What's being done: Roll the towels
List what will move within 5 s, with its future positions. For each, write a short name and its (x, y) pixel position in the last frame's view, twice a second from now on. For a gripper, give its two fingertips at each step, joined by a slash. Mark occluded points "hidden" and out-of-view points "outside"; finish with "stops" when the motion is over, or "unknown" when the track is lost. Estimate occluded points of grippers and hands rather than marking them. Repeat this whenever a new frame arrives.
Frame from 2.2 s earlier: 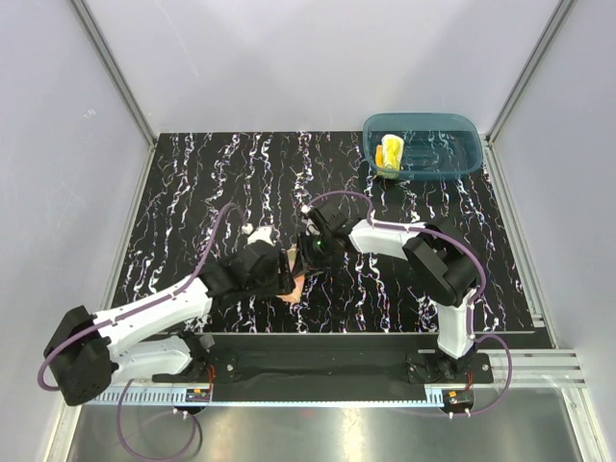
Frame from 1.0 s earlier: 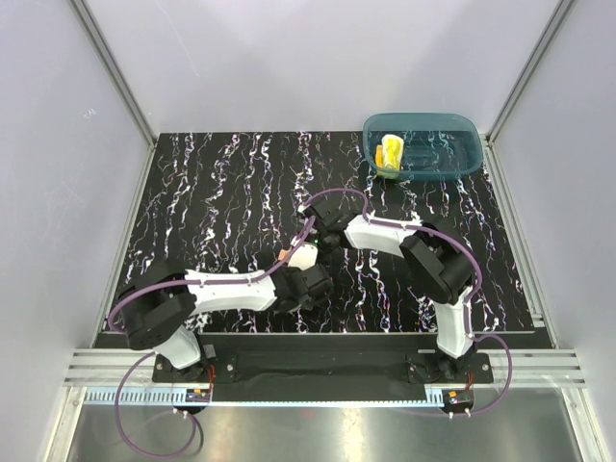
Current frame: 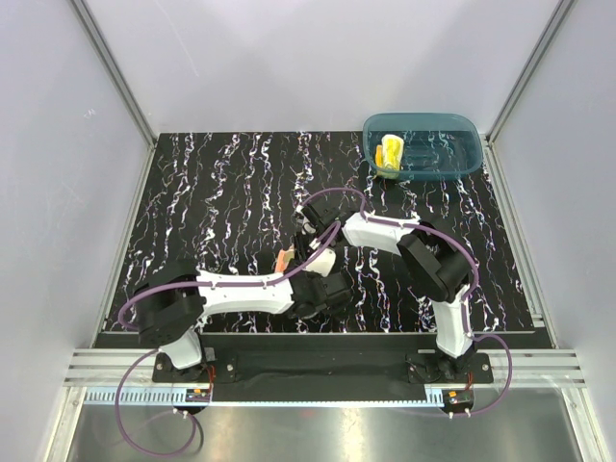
orange patterned towel: (291, 269) (291, 269) (294, 268) (297, 266) (299, 264) (298, 264) (312, 231) (345, 170) (408, 129) (416, 151) (414, 155)
robot's left gripper: (287, 287)/(308, 295) (292, 290)/(293, 290) (294, 285)/(295, 286) (300, 282)/(302, 281) (302, 281)/(303, 281) (299, 281)/(300, 281) (284, 286)/(296, 283) (266, 297)/(283, 295) (286, 292)/(300, 292) stops
robot's right gripper: (294, 278)/(300, 279) (293, 278)/(299, 278) (291, 274)/(310, 274) (300, 267)/(318, 269) (297, 270)/(311, 273) (293, 269)/(305, 273) (291, 268)/(295, 269) (344, 176)/(348, 177) (407, 135)/(410, 137) (413, 159)/(415, 161) (417, 164)/(420, 166)

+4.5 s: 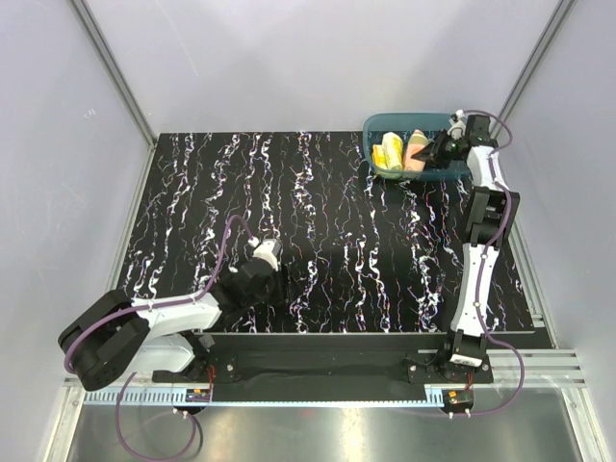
robot's left gripper: (287, 289)/(301, 290) (287, 288)/(301, 289) (287, 287)/(302, 288) (287, 287)/(302, 288) (287, 287)/(302, 288) (287, 287)/(302, 288) (282, 289)/(296, 290) (240, 244)/(267, 243) (170, 250)/(203, 237) (176, 230)/(208, 225) (182, 227)/(214, 224)
robot's right gripper: (413, 159)/(415, 161) (417, 164)/(420, 166) (401, 165)/(414, 172) (405, 165)/(425, 174) (409, 157)/(431, 166) (413, 145)/(436, 155) (382, 169)/(407, 171) (377, 224)/(397, 224) (380, 227)/(400, 227) (383, 231)/(403, 234) (400, 225)/(429, 231)

